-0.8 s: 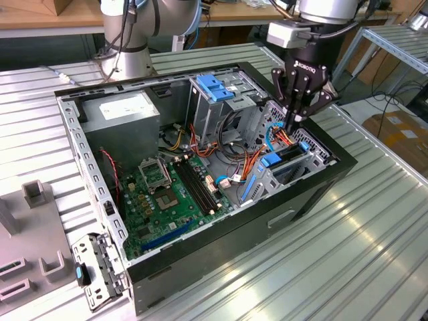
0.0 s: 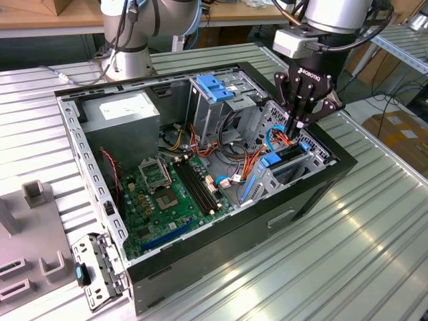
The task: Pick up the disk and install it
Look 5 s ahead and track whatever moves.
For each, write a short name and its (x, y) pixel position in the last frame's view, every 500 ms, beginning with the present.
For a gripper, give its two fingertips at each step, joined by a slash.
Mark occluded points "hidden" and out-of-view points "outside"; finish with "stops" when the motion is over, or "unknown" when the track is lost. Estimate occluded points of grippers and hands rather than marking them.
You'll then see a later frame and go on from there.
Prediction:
gripper: (292, 133)/(294, 135) (291, 134)/(294, 136) (292, 136)/(294, 138) (293, 137)/(295, 139) (292, 139)/(295, 141) (291, 139)/(293, 141) (291, 141)/(293, 143) (291, 142)/(293, 145) stops

